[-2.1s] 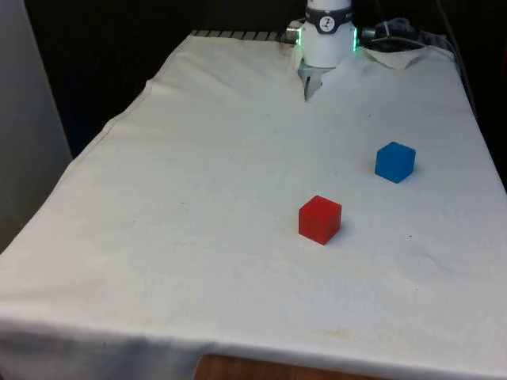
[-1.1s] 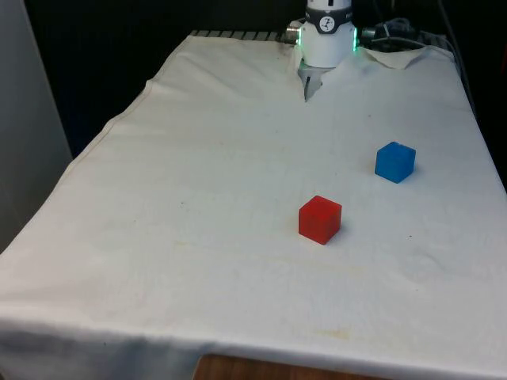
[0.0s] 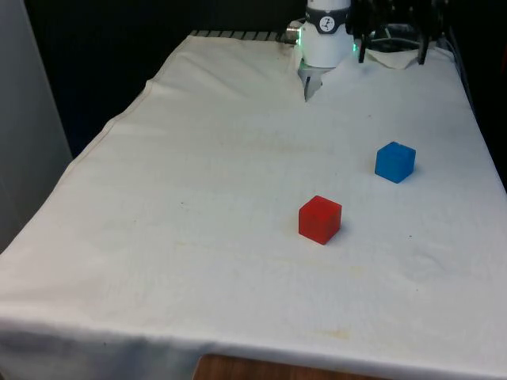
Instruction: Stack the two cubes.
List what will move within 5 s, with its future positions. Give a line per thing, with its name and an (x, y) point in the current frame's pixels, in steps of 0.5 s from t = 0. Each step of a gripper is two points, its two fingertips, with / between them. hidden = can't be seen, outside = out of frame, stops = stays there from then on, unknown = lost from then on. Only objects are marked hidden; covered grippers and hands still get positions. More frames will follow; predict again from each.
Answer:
black two-finger gripper: (360, 63)/(421, 64) (372, 82)/(429, 82) (373, 95)/(429, 93) (378, 111)/(431, 105) (386, 133)/(435, 124) (386, 144)/(431, 133) (384, 154)/(425, 141) (379, 161)/(416, 146) (372, 164)/(409, 148) (376, 168)/(403, 152) (378, 167)/(402, 152)

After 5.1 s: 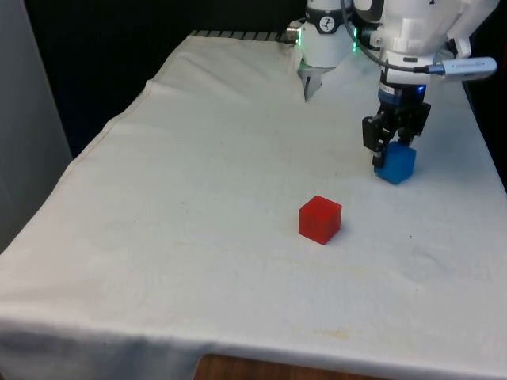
blue cube: (395, 162) (391, 151) (386, 141) (385, 134) (385, 132) (384, 130) (380, 135) (372, 145) (353, 156) (336, 167) (325, 178)
black two-finger gripper: (378, 167)/(402, 151) (372, 156)/(399, 141) (367, 145)/(395, 131) (364, 137)/(395, 126) (363, 135)/(396, 124) (362, 135)/(397, 123) (358, 140)/(395, 128) (349, 149)/(387, 138) (330, 160)/(368, 149) (313, 171)/(351, 160) (304, 182)/(341, 172)

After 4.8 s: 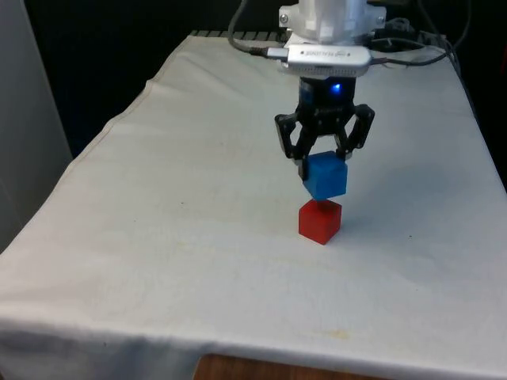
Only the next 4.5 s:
blue cube: (325, 175) (325, 182) (325, 190) (324, 196) (321, 196) stops
black two-finger gripper: (303, 179)/(341, 169) (304, 186)/(340, 176) (304, 194)/(340, 184) (304, 199)/(339, 190) (301, 199)/(337, 190) (297, 199)/(338, 190) (288, 192)/(347, 184) (289, 170)/(350, 162) (291, 139)/(355, 131) (293, 116)/(359, 108)

